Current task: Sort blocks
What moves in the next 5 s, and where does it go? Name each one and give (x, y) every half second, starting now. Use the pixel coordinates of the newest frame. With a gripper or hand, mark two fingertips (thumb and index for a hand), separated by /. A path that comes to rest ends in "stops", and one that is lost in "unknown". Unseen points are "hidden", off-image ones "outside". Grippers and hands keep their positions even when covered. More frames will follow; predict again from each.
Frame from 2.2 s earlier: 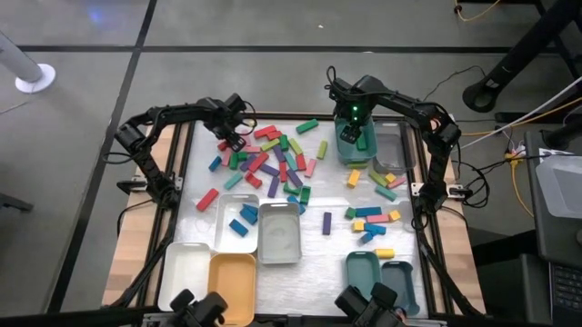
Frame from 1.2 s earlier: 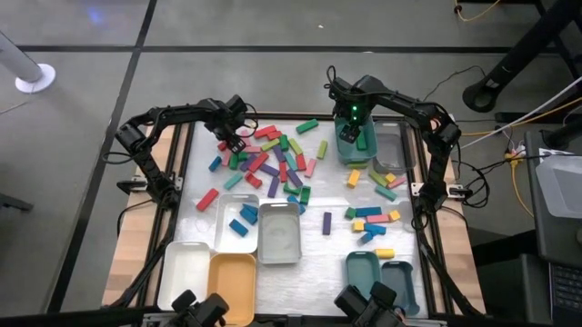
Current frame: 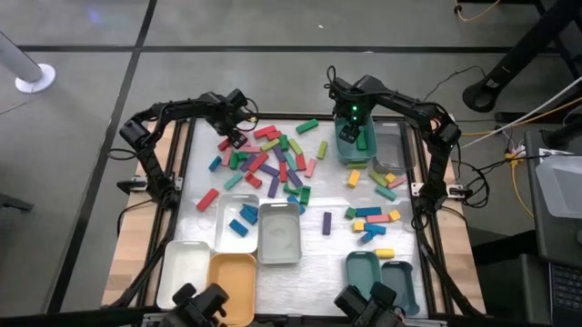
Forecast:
red block: (258, 162) (258, 162) (258, 162) (258, 162) (258, 163) (258, 163) (259, 161) (260, 155) (272, 167) (278, 192) (284, 218)
robot's left gripper: (227, 134)/(233, 141) (230, 134)/(237, 141) (256, 145)/(260, 153) (260, 152)/(264, 160) (260, 153)/(264, 161) (259, 155)/(265, 162) (261, 155)/(263, 159) (265, 148)/(267, 152) (263, 178)/(264, 182) (287, 216)/(286, 222) (288, 226)/(286, 232)
robot's right gripper: (353, 135)/(359, 125) (353, 135)/(359, 125) (351, 138)/(356, 128) (351, 138)/(356, 128) (351, 138)/(356, 128) (351, 138)/(356, 128) (351, 138)/(356, 128) (351, 138)/(356, 128) (351, 138)/(356, 128) (363, 138)/(368, 128) (372, 122)/(379, 114)

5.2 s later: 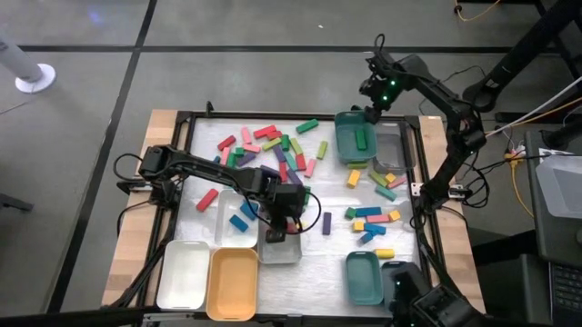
lime green block: (322, 150) (322, 150) (322, 151) (322, 151) hidden hidden hidden hidden hidden hidden (319, 166)
robot's left gripper: (285, 225)/(285, 232) (283, 217)/(282, 228) (278, 196)/(276, 207) (273, 172)/(272, 183) stops
robot's right gripper: (364, 123)/(370, 116) (342, 138)/(342, 127) (325, 142)/(323, 129) (330, 155)/(326, 143) (323, 158)/(316, 147) (325, 158)/(317, 149) (326, 158)/(319, 150) (324, 160)/(321, 156) (320, 167)/(316, 162) (320, 162)/(317, 157) (320, 163)/(318, 157)

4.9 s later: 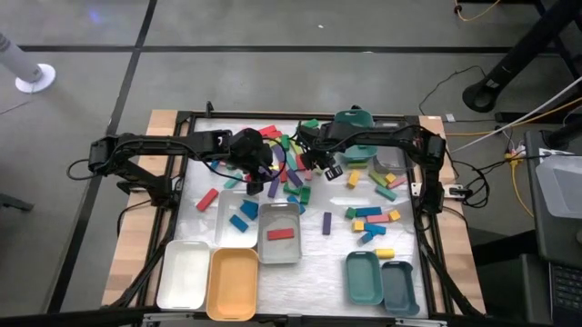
robot's left gripper: (273, 168)/(274, 179) (269, 170)/(269, 181) (269, 171)/(269, 181) (255, 165)/(255, 176) (245, 171)/(246, 181) stops
robot's right gripper: (321, 163)/(318, 157) (322, 165)/(319, 160) (323, 158)/(320, 148) (327, 166)/(321, 154) (329, 175)/(322, 164) (328, 173)/(320, 163) (328, 173)/(321, 165) (329, 170)/(327, 166) (341, 158)/(338, 154) (365, 142)/(365, 136) (392, 136)/(394, 132)

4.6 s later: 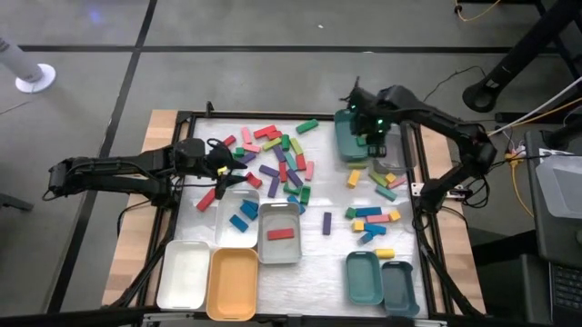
human hand: outside outside outside outside (367, 297)/(346, 286) (355, 290)/(332, 278) (348, 287)/(326, 274) (346, 289)/(324, 278) (346, 292)/(323, 282) (349, 289)/(326, 282) (349, 288)/(327, 282)
robot's right gripper: (372, 141)/(373, 136) (392, 134)/(394, 129) (387, 133)/(393, 123) (355, 114)/(358, 102) (320, 126)/(319, 114) (308, 123)/(307, 111) (305, 126)/(304, 115) (311, 134)/(309, 123) (310, 137)/(307, 127) (312, 139)/(308, 129) (313, 137)/(311, 130)

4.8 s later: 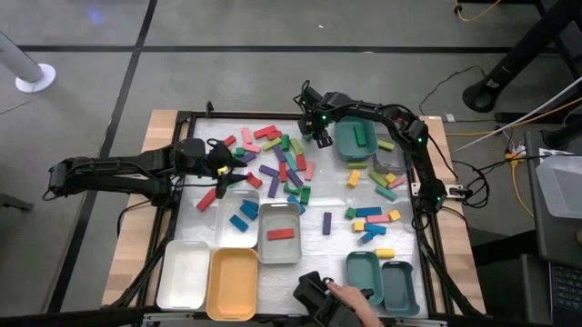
dark green block: (312, 134) hidden hidden hidden hidden hidden hidden (312, 133) (313, 132) (315, 132) (326, 126)
human hand: (350, 288)/(327, 282) (348, 288)/(326, 281) (347, 289)/(324, 280) (344, 287)/(323, 279) (343, 287)/(323, 280) (347, 290)/(327, 284) (351, 294)/(331, 288) (354, 297)/(334, 291) (358, 300)/(338, 294) (362, 303)/(342, 296) (381, 311)/(361, 303)
robot's left gripper: (247, 166)/(248, 177) (247, 166)/(248, 177) (247, 166)/(248, 177) (247, 166)/(248, 177) (247, 166)/(248, 177) (247, 166)/(248, 177) (247, 166)/(248, 177) (247, 166)/(249, 177) (247, 166)/(249, 177) (252, 162)/(252, 173) (259, 161)/(260, 172)
robot's right gripper: (312, 137)/(310, 129) (312, 134)/(310, 128) (311, 134)/(310, 127) (310, 132)/(308, 125) (308, 130)/(306, 122) (307, 131)/(305, 120) (316, 140)/(313, 129) (316, 143)/(315, 138) (313, 148)/(313, 139) (317, 144)/(317, 139) (326, 128)/(326, 121)

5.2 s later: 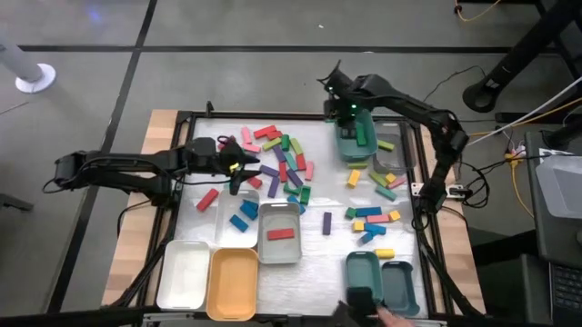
dark green block: (336, 120) (355, 131) (355, 132) (355, 130) hidden (348, 138) (348, 138) (348, 138) (348, 138) (348, 138) hidden
human hand: (397, 317)/(378, 308) outside (412, 318)/(397, 309) (413, 316)/(397, 306) (415, 313)/(394, 302) (415, 315)/(397, 301) (416, 318)/(400, 302) outside outside outside outside
robot's left gripper: (260, 162)/(262, 172) (260, 162)/(262, 171) (254, 161)/(258, 169) (237, 152)/(244, 157) (230, 152)/(238, 158) (229, 153)/(237, 158) (211, 164)/(220, 168) (206, 163)/(216, 166) (208, 164)/(218, 168) (214, 167)/(216, 168) (227, 157)/(228, 158)
robot's right gripper: (342, 123)/(342, 116) (359, 138)/(360, 131) (359, 137)/(359, 130) (358, 134)/(359, 127) (352, 131)/(353, 124) (352, 133)/(355, 123) (353, 135)/(357, 121) (353, 135)/(356, 121) (352, 127)/(358, 112) (341, 136)/(344, 123) (334, 158)/(330, 142)

